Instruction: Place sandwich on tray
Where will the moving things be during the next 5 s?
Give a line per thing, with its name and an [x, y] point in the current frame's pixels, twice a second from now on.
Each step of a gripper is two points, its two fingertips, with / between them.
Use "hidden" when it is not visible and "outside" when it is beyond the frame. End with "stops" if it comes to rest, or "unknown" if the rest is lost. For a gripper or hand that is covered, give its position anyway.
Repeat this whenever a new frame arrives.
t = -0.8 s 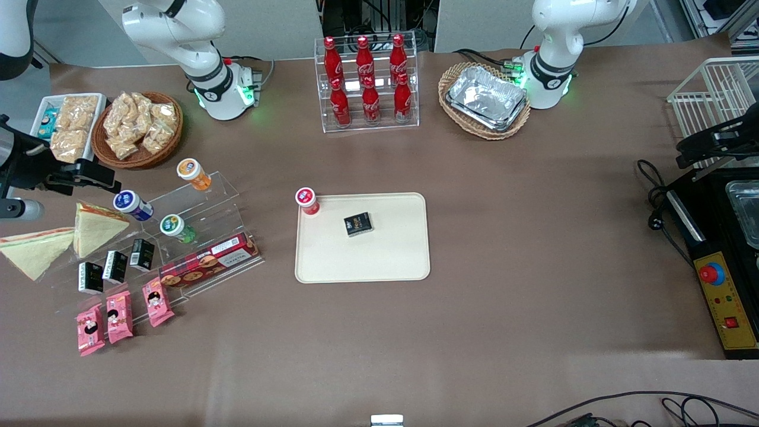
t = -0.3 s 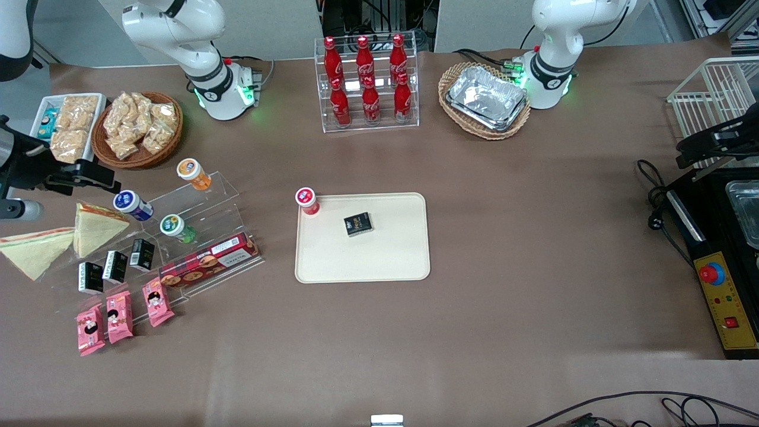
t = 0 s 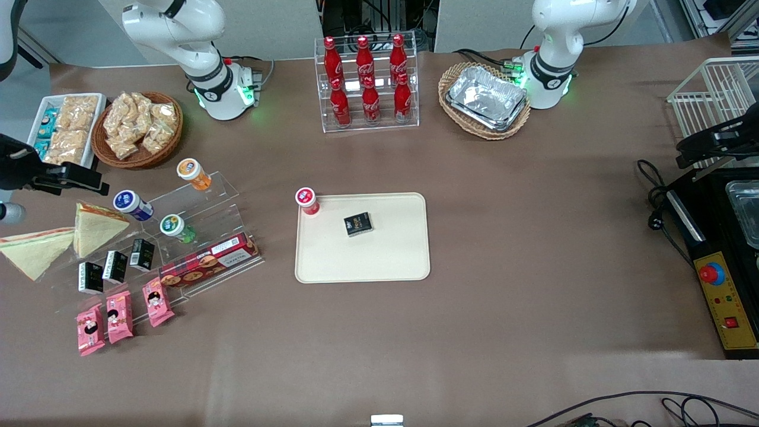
wrapped triangular sandwich: [37, 250] [37, 250] [37, 250] [37, 250] [37, 250] [37, 250] [37, 250] [39, 250] [36, 251] [30, 248] [72, 248]
black two-finger gripper: [102, 179]/[108, 191] [50, 184]/[56, 192] [16, 201]/[11, 208] [16, 206]/[21, 222] [16, 210]/[31, 235] [15, 217]/[34, 245] [17, 228]/[34, 255] [18, 237]/[36, 258] [17, 244]/[29, 256] [15, 246]/[21, 254] [57, 241]/[63, 252]

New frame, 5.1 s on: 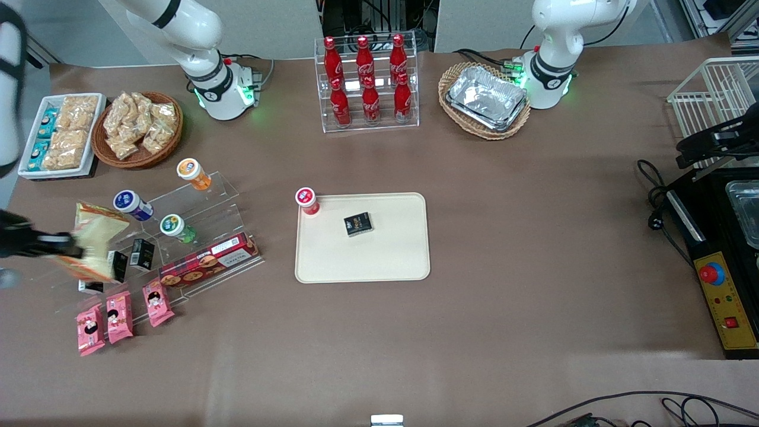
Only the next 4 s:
wrapped triangular sandwich: [91, 249] [208, 244] [302, 231] [323, 239] [342, 244] [350, 254] [350, 262] stops
black two-finger gripper: [76, 240]/[83, 253] [201, 224]/[203, 242] [307, 219]/[302, 231] [337, 237]/[334, 246] [352, 241]/[349, 251] [357, 250]/[353, 260] [347, 259]/[341, 271] [329, 262]/[319, 279] [310, 265]/[296, 287]

